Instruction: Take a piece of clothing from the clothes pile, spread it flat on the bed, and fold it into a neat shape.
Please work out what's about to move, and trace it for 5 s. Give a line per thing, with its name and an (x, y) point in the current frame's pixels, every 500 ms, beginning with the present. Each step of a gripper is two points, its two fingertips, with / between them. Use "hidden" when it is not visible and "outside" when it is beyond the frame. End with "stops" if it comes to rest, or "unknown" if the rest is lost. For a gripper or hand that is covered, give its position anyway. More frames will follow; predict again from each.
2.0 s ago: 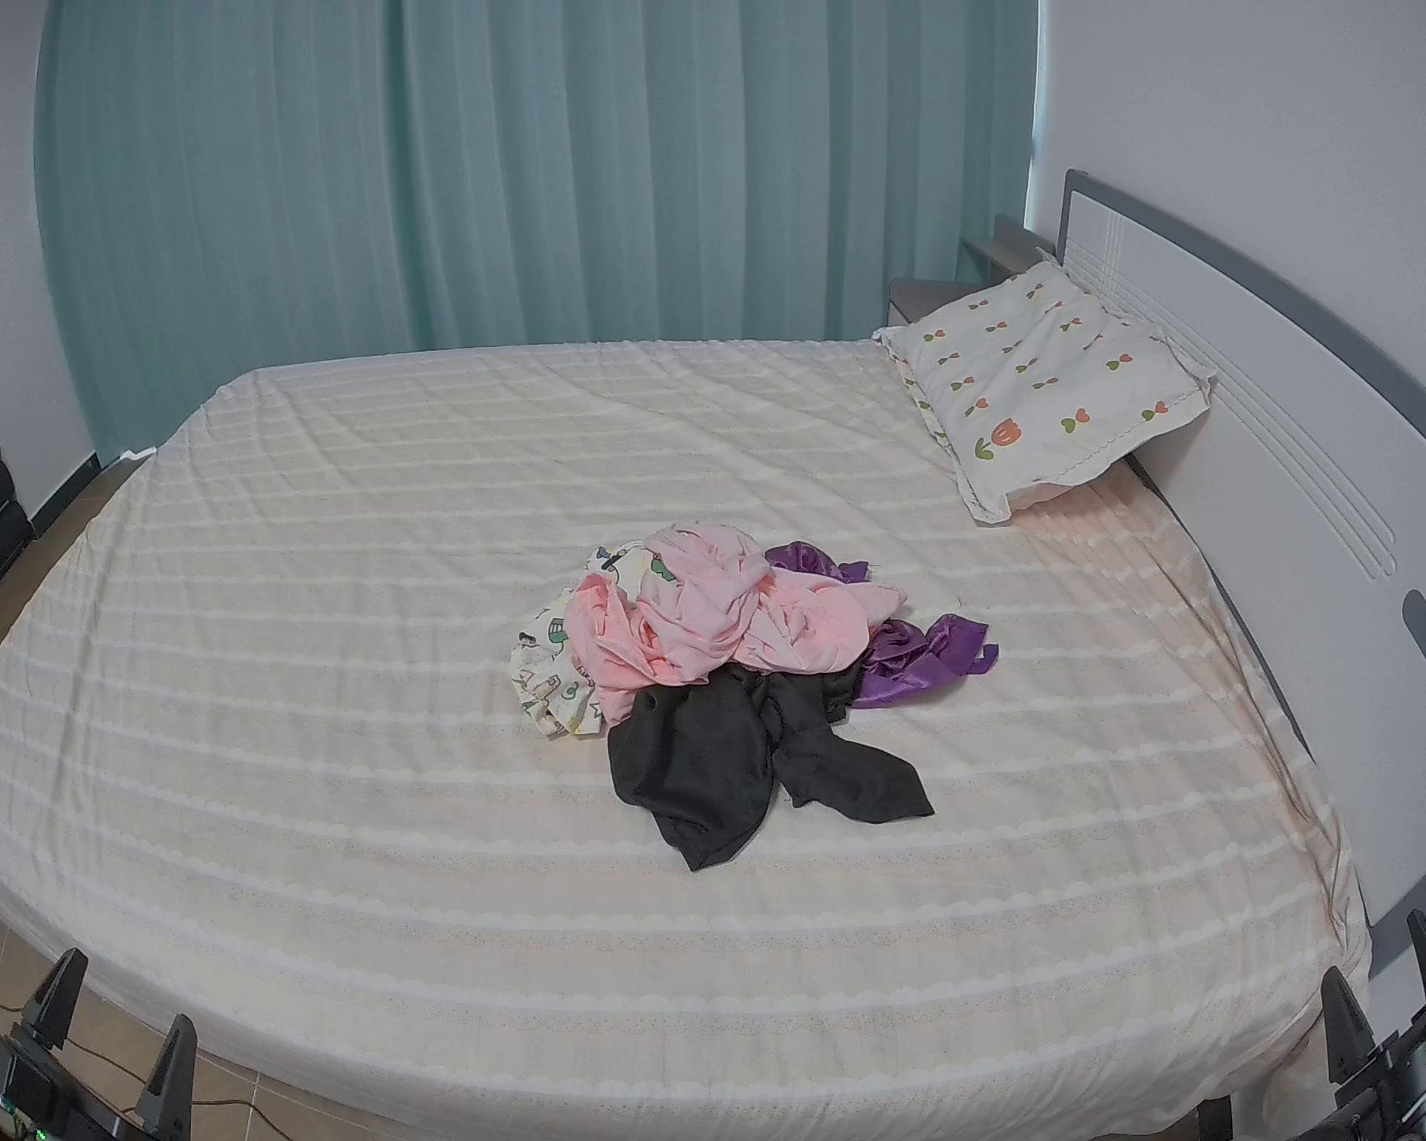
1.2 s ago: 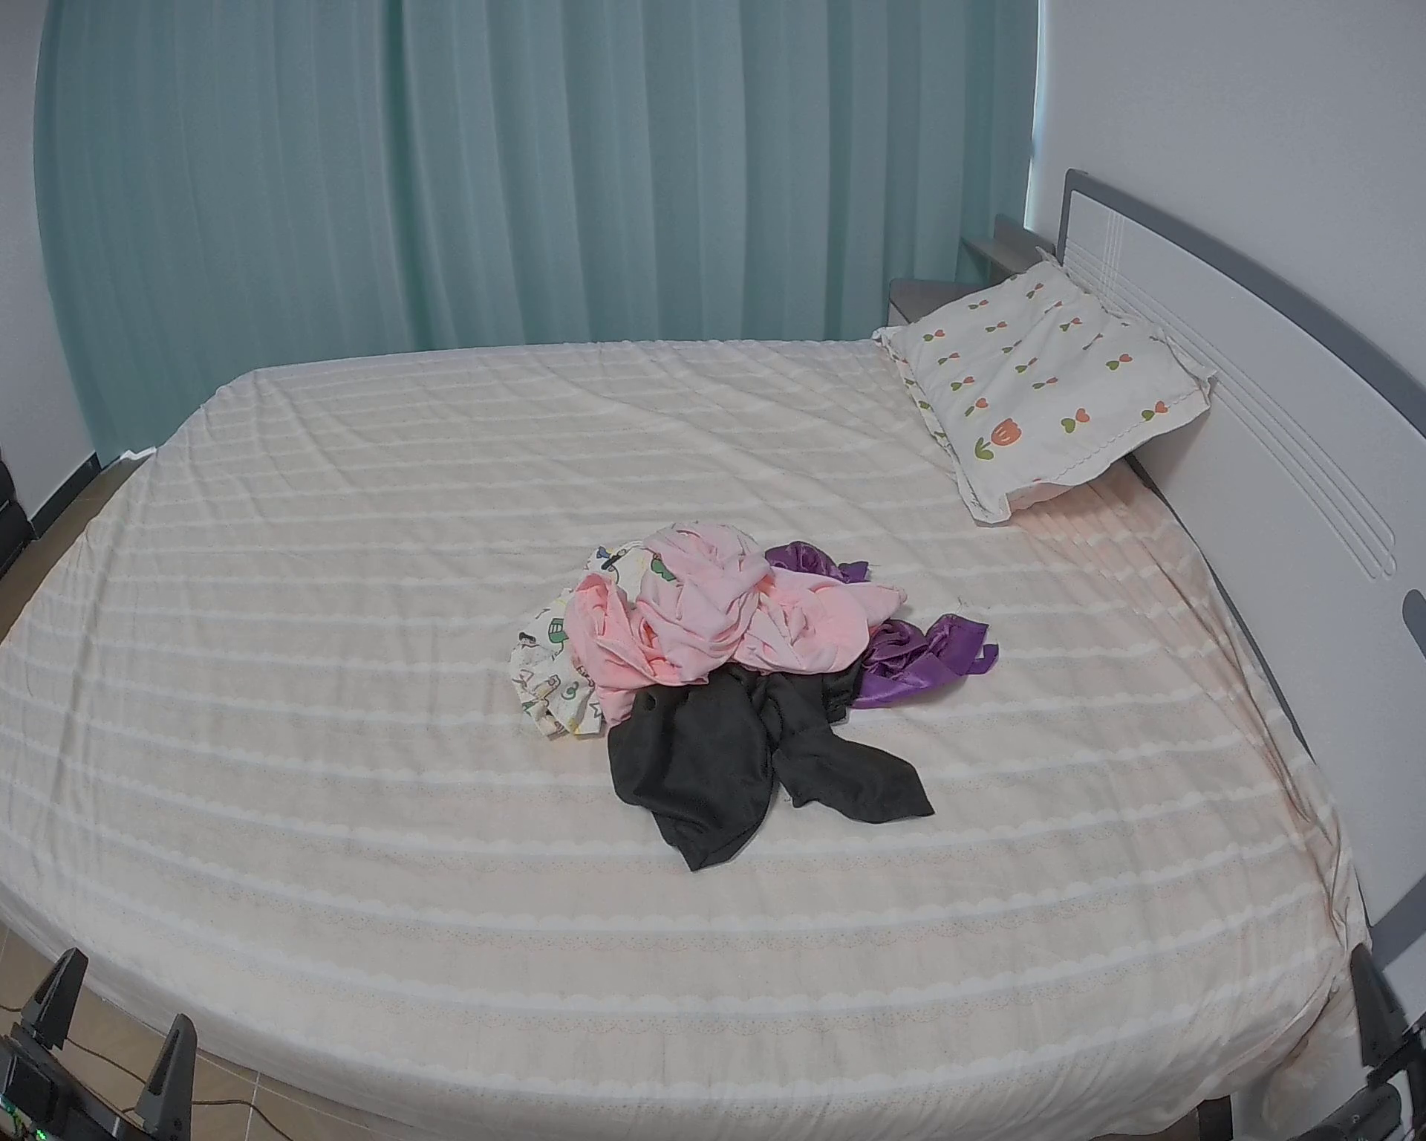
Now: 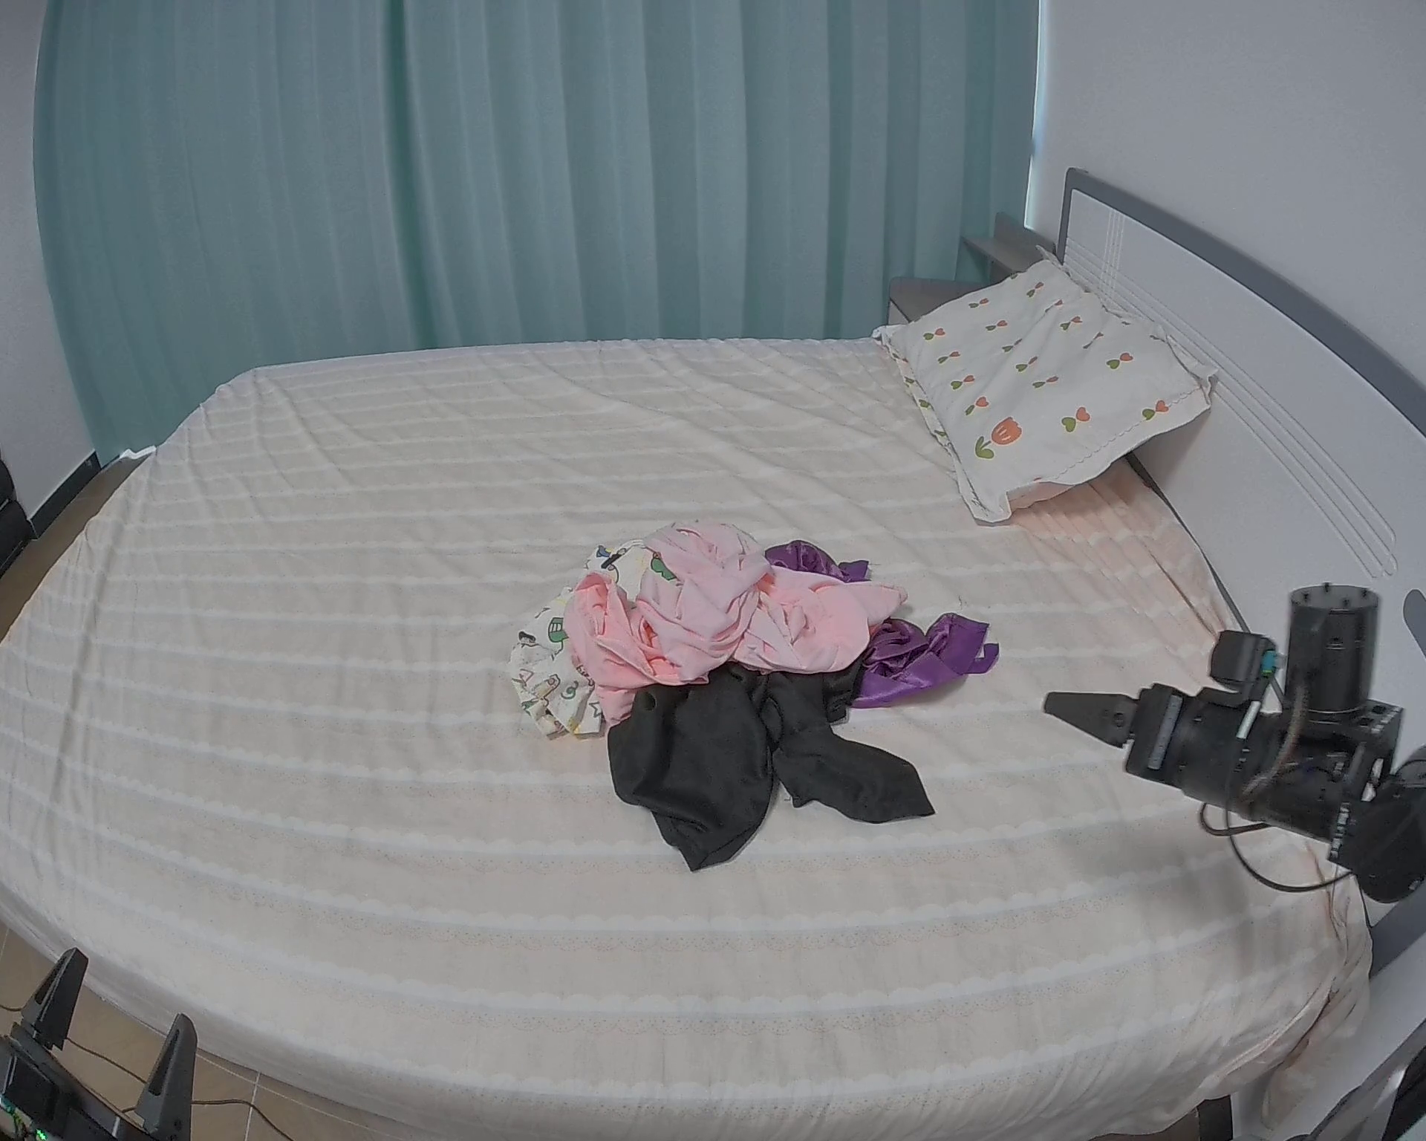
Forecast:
black T-shirt: (746, 747) (746, 747) (746, 747) (746, 747) (746, 747) (746, 748) (751, 754) (778, 779) (791, 792) stops
robot's left gripper: (82, 954)/(185, 1019) (82, 954)/(185, 1019) (82, 954)/(185, 1019) (82, 954)/(185, 1019) (82, 954)/(185, 1019) (82, 954)/(185, 1019) (82, 954)/(185, 1019) (82, 954)/(184, 1018) (41, 898)/(129, 981) (201, 971)/(302, 1066) (305, 913)/(402, 971)
robot's right gripper: (1053, 697)/(1128, 725) (888, 735)/(956, 784) (834, 765)/(918, 779) (805, 768)/(892, 771) (834, 743)/(921, 744) (826, 771)/(874, 771) (867, 804)/(872, 805) (934, 874)/(938, 876) (945, 908)/(949, 910) stops

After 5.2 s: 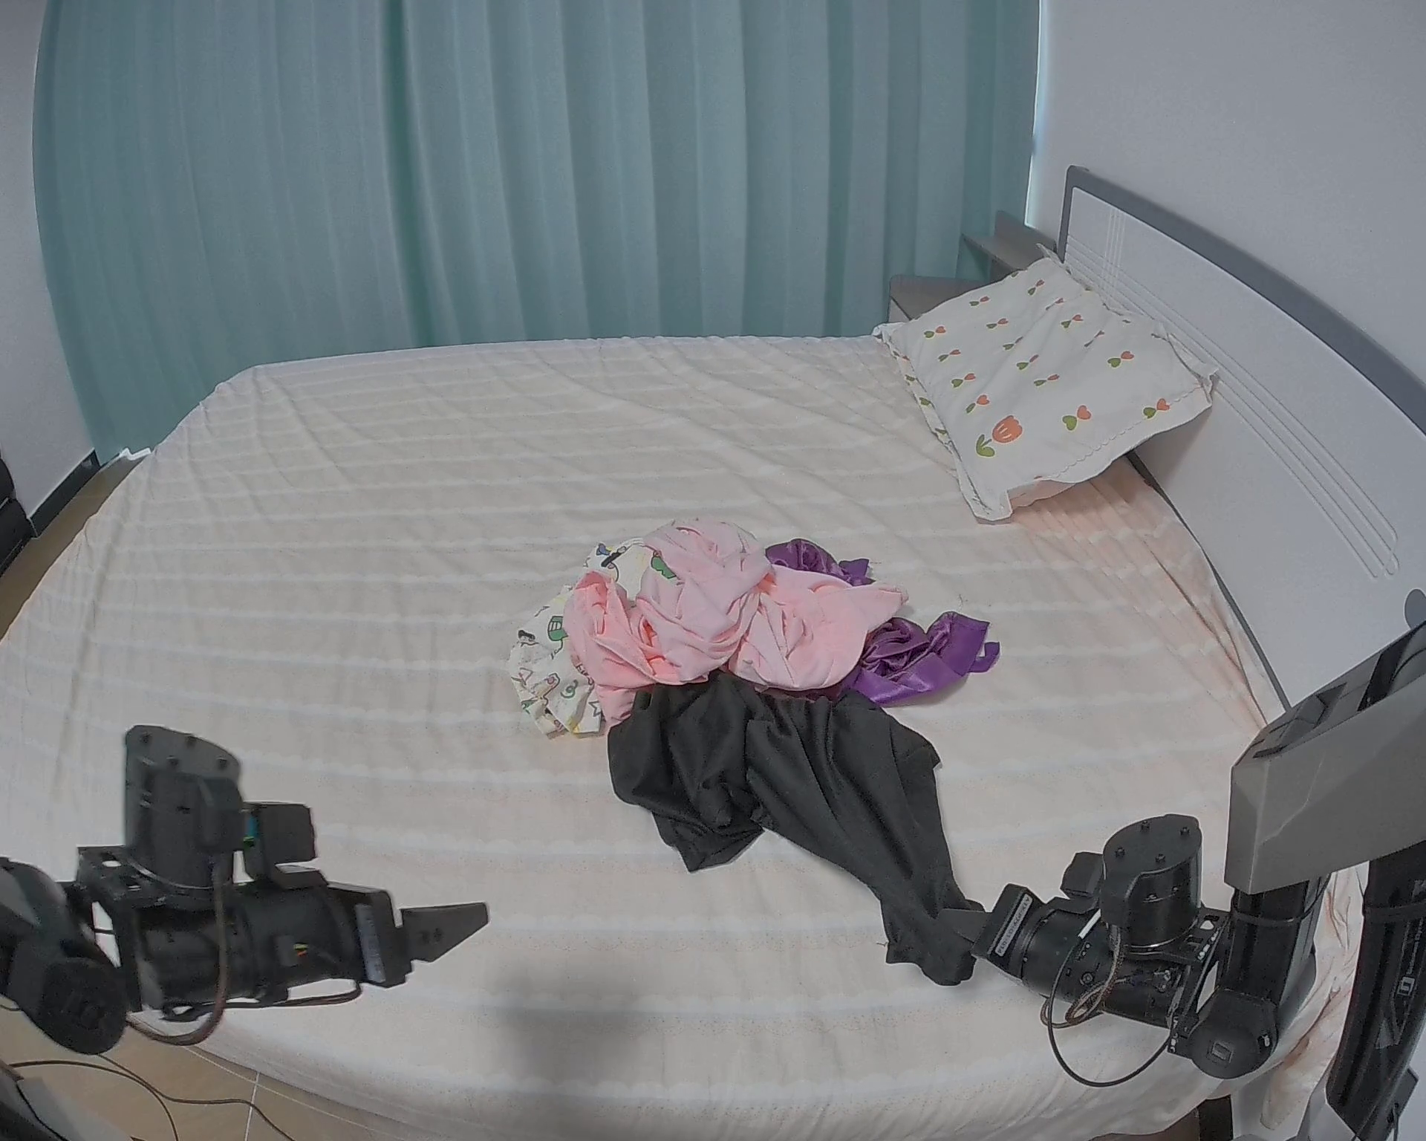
black T-shirt: (793, 793) (793, 793) (793, 793) (793, 793) (799, 789) (789, 713) (760, 723) (760, 804) (769, 824) stops
robot's left gripper: (371, 898)/(479, 914) (529, 872)/(643, 866) (600, 848)/(704, 836) (647, 834)/(742, 820) (661, 837)/(667, 836) (587, 639)/(594, 635) (431, 555)/(436, 549) (511, 748)/(517, 744) (512, 810)/(518, 807) (505, 804)/(511, 800) (492, 785)/(497, 781)
robot's right gripper: (944, 914)/(948, 917) (944, 915)/(948, 918) (945, 909)/(949, 912) (945, 910)/(949, 913) (939, 900)/(943, 903) (974, 686)/(976, 689) (1116, 447)/(1116, 453) (1002, 625)/(1004, 629) (996, 649)/(999, 653) (994, 664)/(996, 667) (993, 661)/(995, 665)

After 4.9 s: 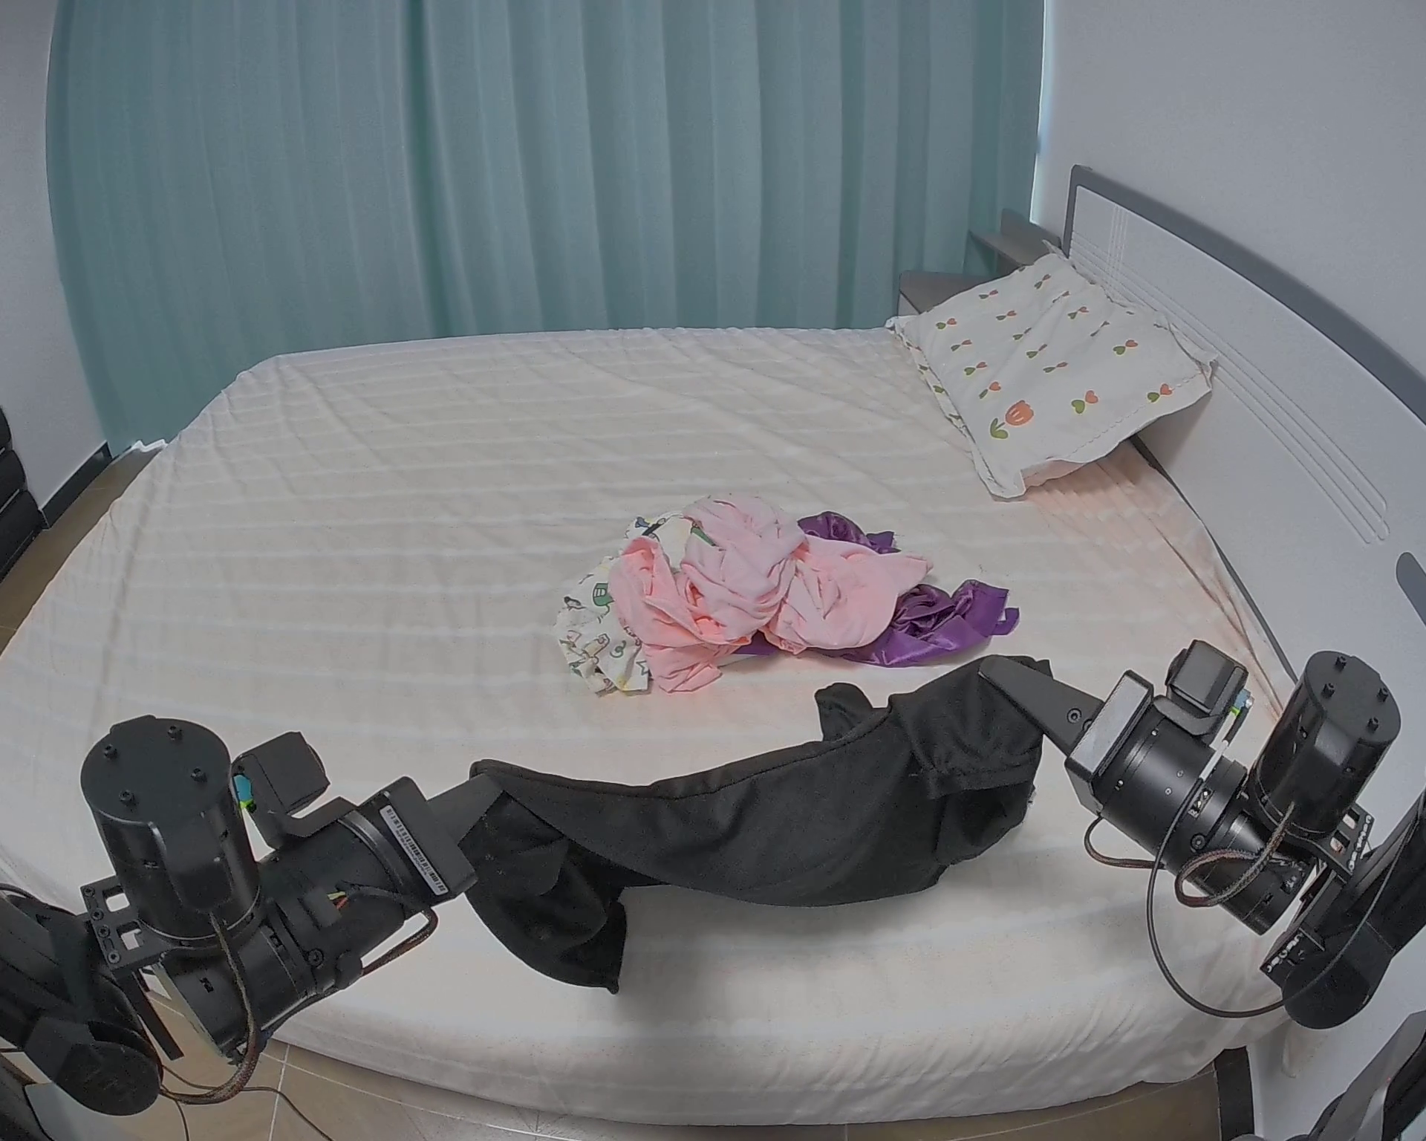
black T-shirt: (762, 820) (769, 827) (776, 834) (781, 842) (783, 850) (789, 858) (799, 863) (805, 818) (793, 699) (783, 637) (791, 602)
robot's left gripper: (493, 787)/(499, 784) (485, 779)/(491, 775) (483, 781)/(488, 778) (483, 784)/(489, 781) (482, 782)/(488, 778) (485, 786)/(491, 783) (501, 800)/(507, 797) (487, 778)/(492, 775) (393, 556)/(398, 549) (425, 513)/(430, 506) (448, 502)/(453, 496)
robot's right gripper: (992, 664)/(994, 667) (996, 652)/(998, 656) (997, 656)/(999, 660) (984, 672)/(986, 676) (980, 677)/(982, 680) (991, 669)/(993, 673) (993, 731)/(994, 733) (1155, 661)/(1150, 662) (1243, 194)/(1241, 202) (1097, 234)/(1100, 240) (1074, 254)/(1077, 259)

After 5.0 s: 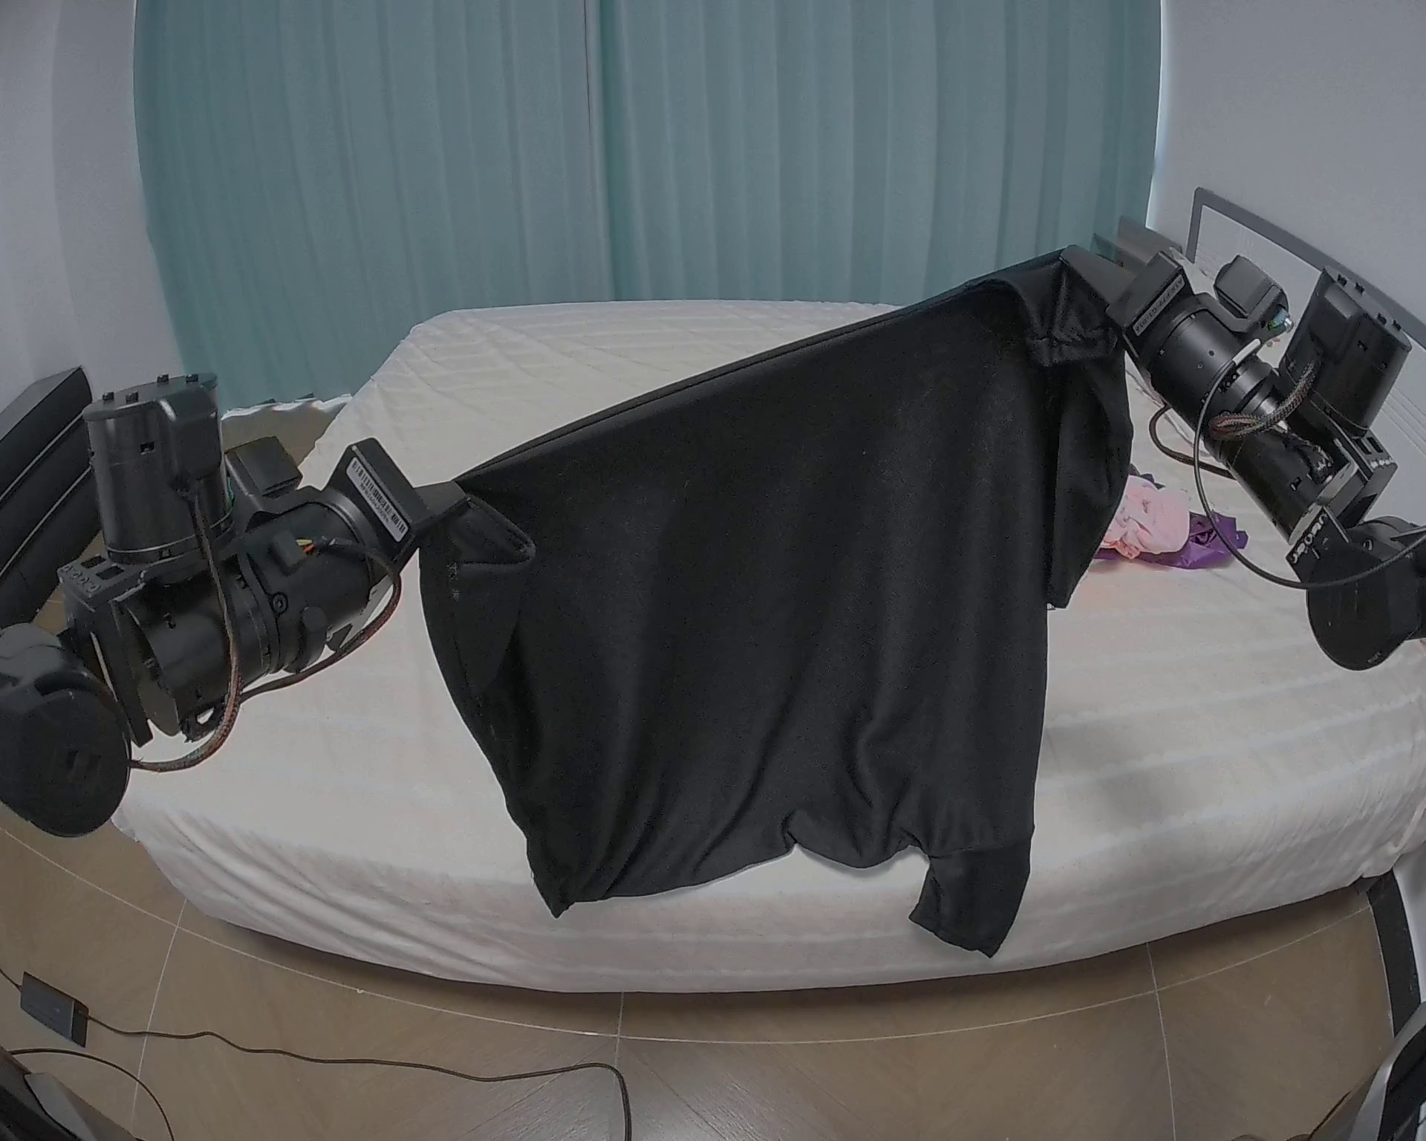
black T-shirt: (791, 602) (789, 660) (789, 743) (788, 810) (785, 850) (782, 865) stops
robot's left gripper: (448, 502)/(453, 496) (481, 496)/(486, 490) (521, 534)/(526, 529) (505, 619)/(560, 577) (473, 650)/(549, 590) (474, 692)/(552, 628) (475, 748)/(544, 664) (465, 835)/(534, 752) (456, 955)/(535, 893) (446, 1015)/(542, 985) (486, 1019)/(499, 1016)
robot's right gripper: (1074, 254)/(1077, 259) (1045, 294)/(1049, 298) (995, 388)/(999, 392) (916, 467)/(976, 507) (939, 468)/(1006, 521) (939, 585)/(1010, 630) (985, 647)/(1054, 696) (1020, 724)/(1087, 775) (1035, 801)/(1094, 847) (1023, 851)/(1084, 893) (1024, 851)/(1085, 893)

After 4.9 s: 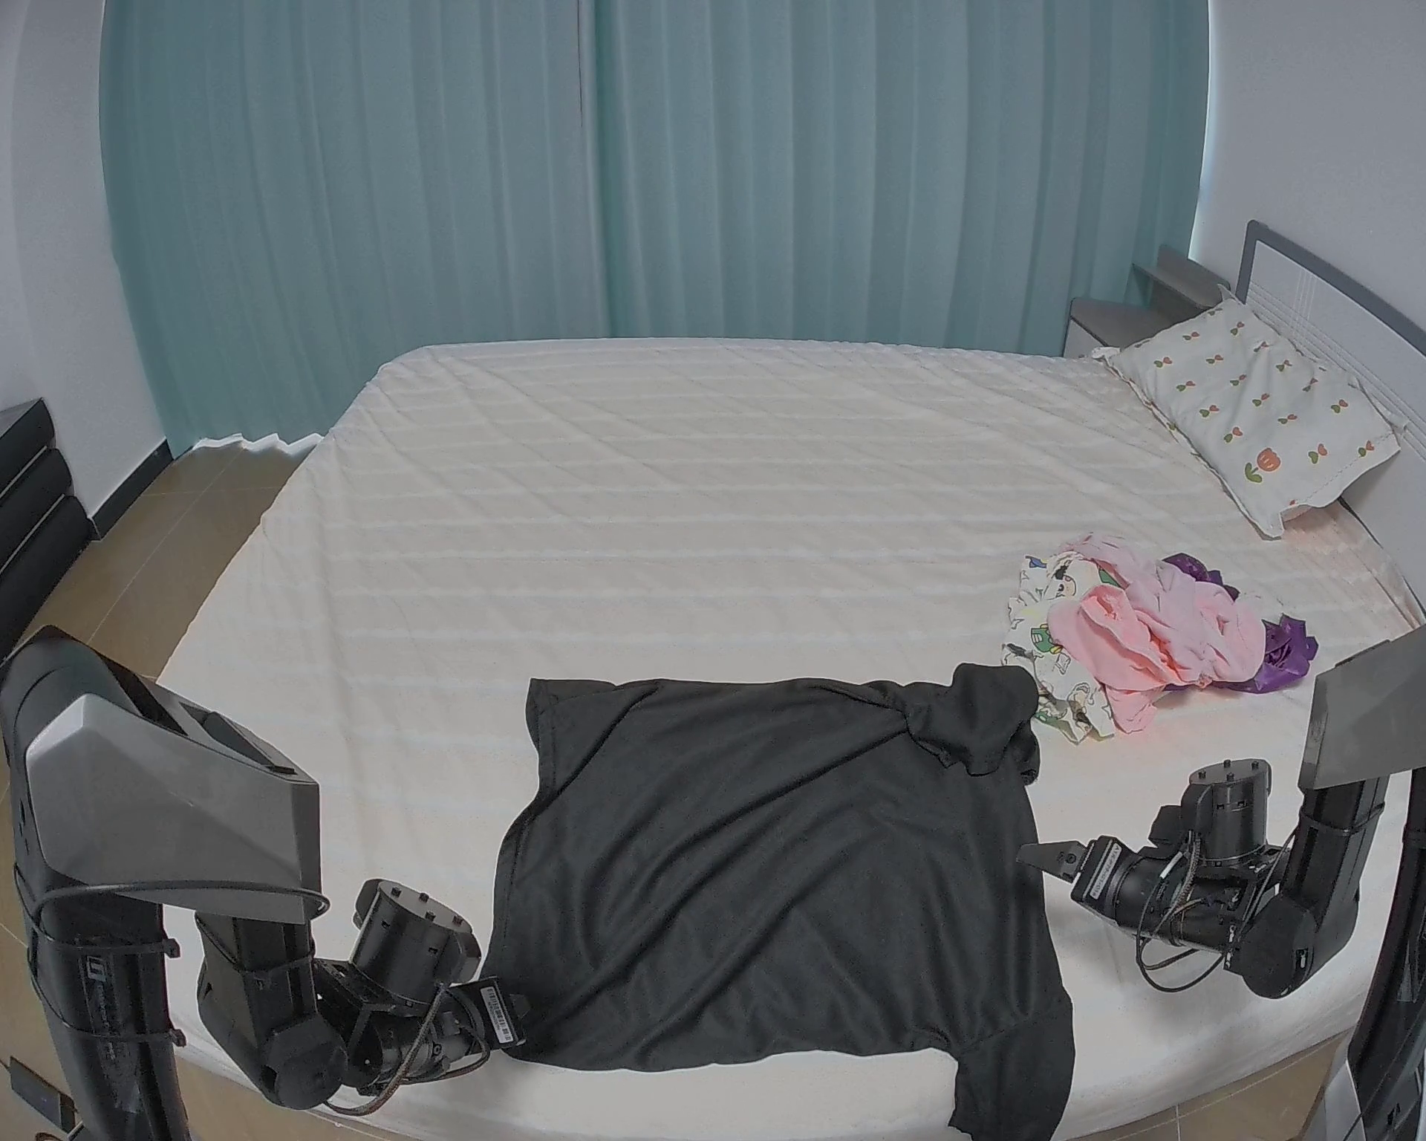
black T-shirt: (780, 871) (766, 884) (748, 901) (719, 911) (688, 916) (669, 918) (664, 918) (664, 918) (662, 931) (660, 963) (658, 963)
robot's left gripper: (469, 1015)/(524, 1003) (445, 1058)/(451, 1059) (357, 1042)/(363, 1043) (307, 1033)/(313, 1034) (265, 1014)/(270, 1015) (235, 1006)/(240, 1007) (191, 992)/(280, 1002) (255, 922)/(336, 894) (309, 777)/(388, 732) (407, 764)/(486, 719) (473, 769)/(508, 747)
robot's right gripper: (1024, 851)/(1085, 893) (1024, 858)/(1088, 896) (1025, 861)/(1089, 896) (1008, 864)/(1074, 898) (979, 873)/(1047, 904) (935, 870)/(1008, 901) (919, 832)/(990, 866) (923, 817)/(991, 853) (923, 820)/(991, 857) stops

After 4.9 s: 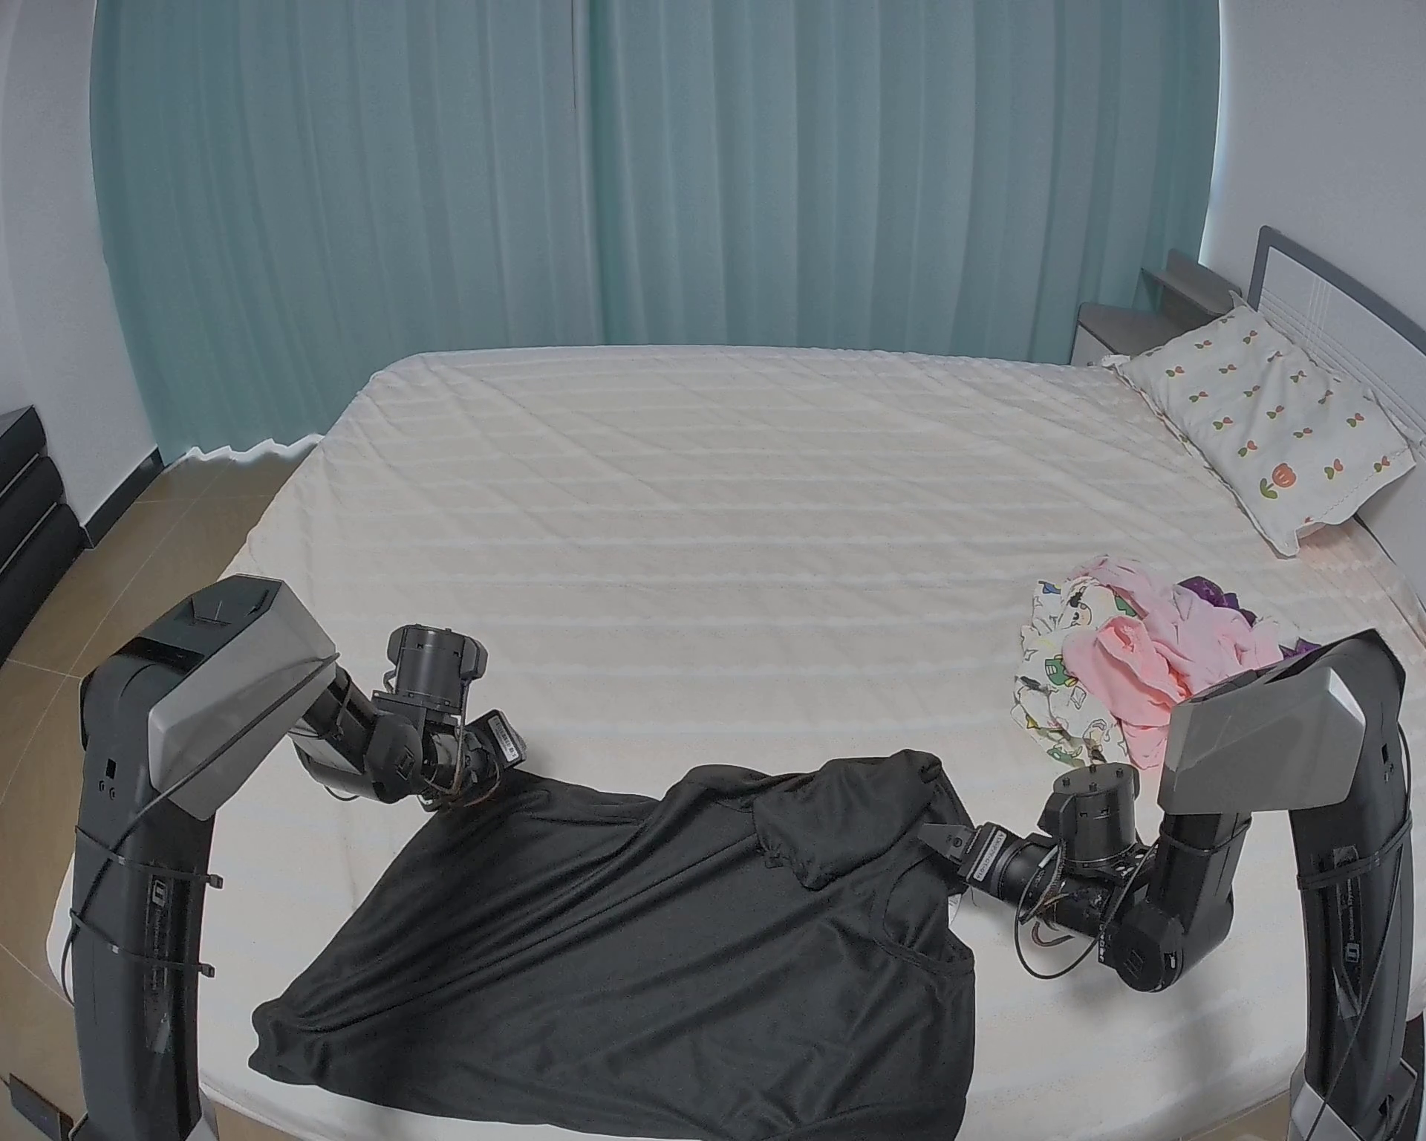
black T-shirt: (660, 965) (646, 949) (618, 946) (606, 945) (609, 943) (616, 940) (623, 937) (640, 932) (667, 924) (680, 920) (680, 919)
robot's left gripper: (464, 778)/(520, 747) (404, 720)/(408, 717) (319, 700)/(323, 696) (282, 725)/(335, 675) (286, 777)/(335, 706) (317, 785)/(354, 701) (322, 786)/(359, 703) (335, 773)/(374, 694) (361, 753)/(413, 689) (396, 749)/(452, 691) (423, 727)/(426, 724)
robot's right gripper: (927, 828)/(995, 866) (931, 825)/(998, 864) (935, 817)/(1000, 859) (921, 825)/(988, 864) (861, 861)/(932, 875) (866, 875)/(888, 875) (946, 846)/(950, 846) (1014, 835)/(1018, 836) (1035, 805)/(1039, 806) stops

